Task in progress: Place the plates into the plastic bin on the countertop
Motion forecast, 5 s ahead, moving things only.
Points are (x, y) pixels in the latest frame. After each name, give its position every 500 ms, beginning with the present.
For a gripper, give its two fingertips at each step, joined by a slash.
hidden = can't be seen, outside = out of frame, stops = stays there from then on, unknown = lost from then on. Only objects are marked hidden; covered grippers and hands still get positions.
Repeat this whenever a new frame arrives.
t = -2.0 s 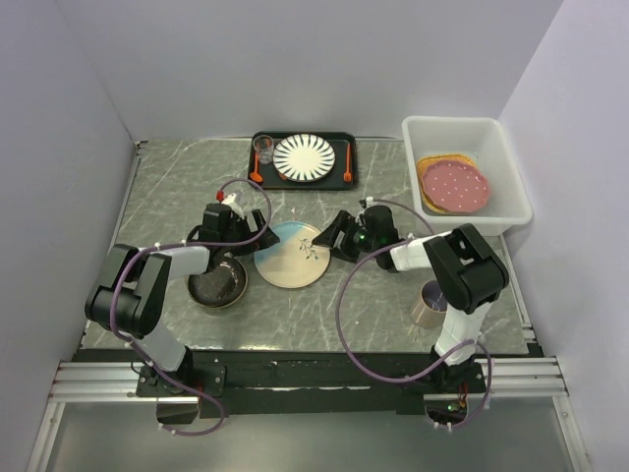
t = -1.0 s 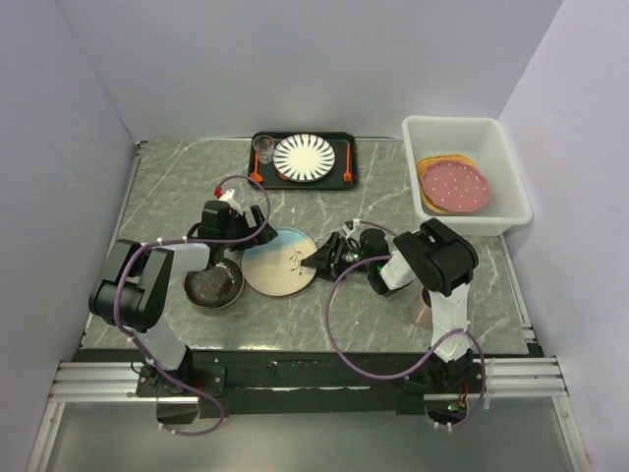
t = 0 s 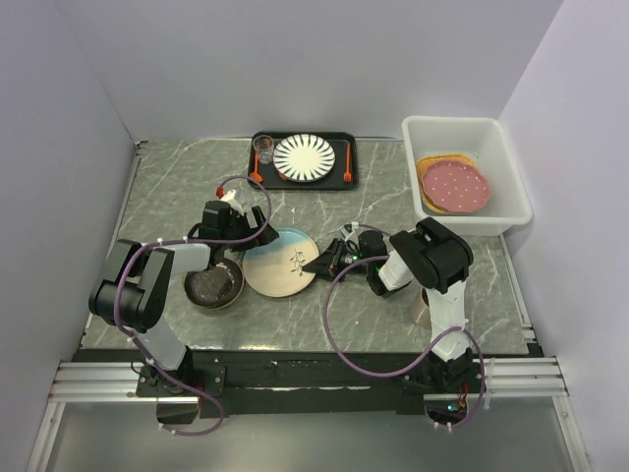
cream and blue plate: (280, 263) (278, 259) (284, 252) (316, 225) (357, 213) (390, 189) (421, 168) (452, 159) (461, 151) (460, 166) (457, 171)
robot's left gripper: (254, 242)/(278, 235) (250, 239)/(275, 232) (248, 228)/(273, 221) (249, 228)/(273, 220) (249, 231)/(274, 223) (251, 235)/(276, 228) stops
robot's right gripper: (302, 268)/(304, 270) (301, 263)/(303, 265) (306, 255)/(308, 257) (337, 232)/(339, 234) (379, 223)/(381, 225) (406, 202)/(408, 205) (432, 183)/(433, 187) (461, 176)/(462, 180) (469, 167)/(470, 171) (469, 179)/(469, 183) (464, 186)/(464, 190)

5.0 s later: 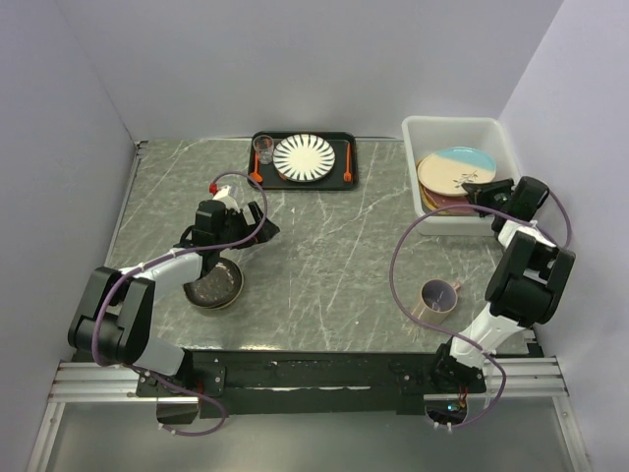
cream and blue plate: (457, 171) (456, 176) (457, 184) (459, 189) (465, 201) (472, 204) stops
white plastic bin: (466, 175) (466, 177) (467, 183) (469, 188) stops
pink dotted plate: (455, 186) (456, 188) (458, 195) (461, 200) (464, 202) stops
orange plate: (448, 183) (449, 187) (451, 193) (452, 199) (455, 200) stops
robot's left gripper: (254, 235)/(278, 229) (254, 235)/(278, 229) (254, 235)/(278, 229) (253, 235)/(278, 228) (252, 236)/(276, 229) (247, 237)/(273, 229) (239, 242)/(265, 232) (213, 237)/(238, 222) (204, 236)/(228, 219) (202, 239)/(225, 221) (199, 239)/(222, 221)
robot's right gripper: (465, 185)/(465, 189) (464, 179)/(465, 193) (464, 184)/(469, 207) (476, 182)/(485, 209) (474, 184)/(485, 212) (457, 165)/(474, 190) (396, 162)/(418, 180) (317, 206)/(342, 216) (251, 245)/(274, 249) (232, 269)/(252, 270) (230, 279)/(237, 280)

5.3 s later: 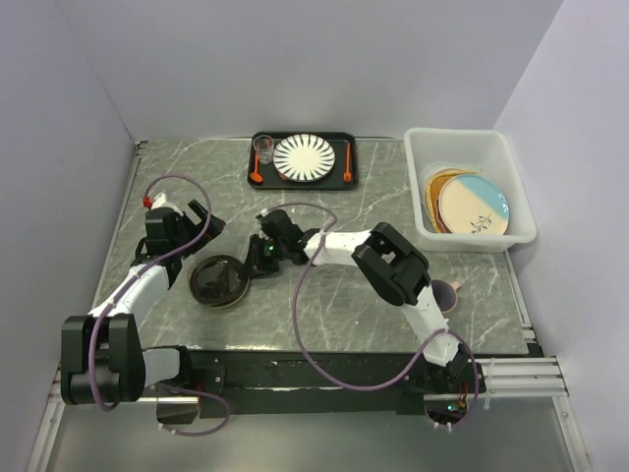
clear glass plate: (218, 279) (282, 242) (283, 241) (284, 238) (283, 235) (282, 235) (281, 234) (282, 233) (282, 232) (292, 218) (315, 190)
black plate: (219, 281) (283, 243) (284, 242) stops
small cream plate: (220, 283) (283, 245) stops
robot's left gripper: (200, 240)/(222, 222) (212, 239)/(233, 224) (251, 245)/(262, 238) (259, 239)/(259, 239) (260, 238)/(260, 238) (258, 239)/(258, 239) (257, 234)/(257, 233) (259, 234)/(259, 234) (255, 233)/(262, 231) (247, 235)/(268, 228) (246, 234)/(267, 227)
robot's right gripper: (243, 276)/(247, 277) (303, 245)/(307, 247) (304, 244)/(309, 246) (300, 241)/(316, 247) (304, 241)/(322, 248) (302, 229)/(319, 236) (296, 230)/(311, 237) (293, 243)/(296, 245) (294, 243)/(295, 243) (296, 242)/(297, 242) (325, 205)/(326, 205)

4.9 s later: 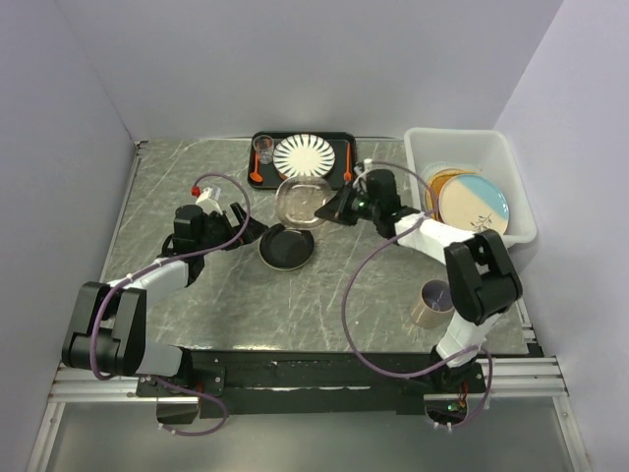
clear glass plate: (304, 203) (365, 167) (412, 167) (446, 179) (460, 189) (466, 195) (473, 202) (480, 207) (486, 211) stops
robot's left gripper: (246, 234)/(267, 227) (247, 235)/(268, 228) (250, 236)/(270, 229) (251, 236)/(271, 229) (251, 236)/(271, 230) (252, 236)/(271, 230) (252, 236)/(271, 230) (252, 237)/(272, 230) (252, 237)/(272, 230) (249, 246)/(270, 237) (253, 248)/(272, 239)
robot's right gripper: (317, 213)/(318, 214) (376, 178)/(377, 179) (423, 180)/(424, 181) (450, 199)/(451, 201) (462, 207)/(463, 208) (462, 203)/(465, 213) (472, 194)/(484, 220) (451, 192)/(468, 216) (446, 200)/(469, 222) (432, 178)/(458, 198) (372, 195)/(399, 208)

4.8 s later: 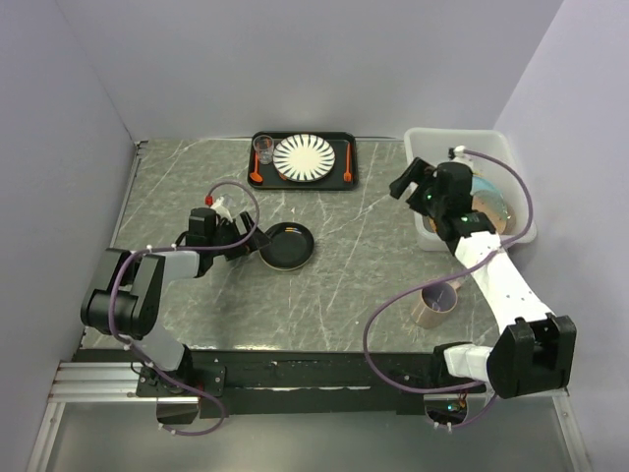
robot's left gripper: (251, 249)/(271, 241) (255, 248)/(270, 241) (266, 245)/(266, 244) (266, 244)/(267, 244) (266, 244)/(267, 244) (261, 244)/(274, 238) stops
robot's right gripper: (393, 185)/(420, 200) (349, 206)/(376, 218) (313, 228)/(339, 237) (310, 235)/(324, 240) (312, 243)/(316, 244) (314, 242)/(316, 243) (314, 240)/(316, 240) stops

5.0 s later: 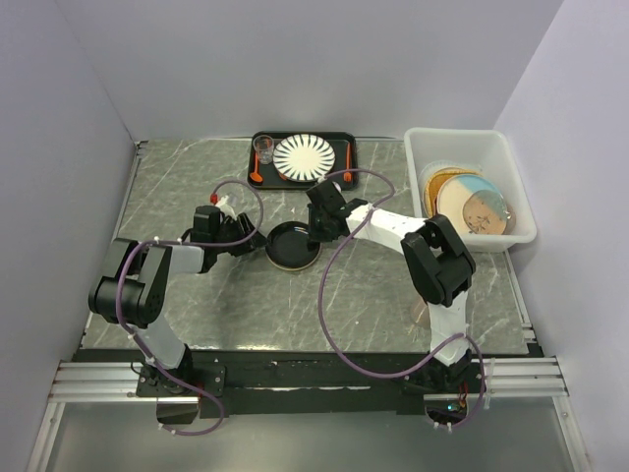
black plate: (293, 245) (294, 247) (292, 247) (289, 244) (292, 239) (292, 238) (292, 240) (293, 241) (318, 224) (361, 206) (408, 187)
robot's right gripper: (310, 239)/(315, 240) (311, 234)/(318, 235) (315, 239)/(322, 239) (307, 233)/(328, 235) (307, 239)/(326, 243) (304, 236)/(305, 236) (303, 236)/(305, 236) (305, 238)/(306, 238) (329, 224)/(330, 225) (379, 202)/(381, 203) (420, 190)/(421, 192)

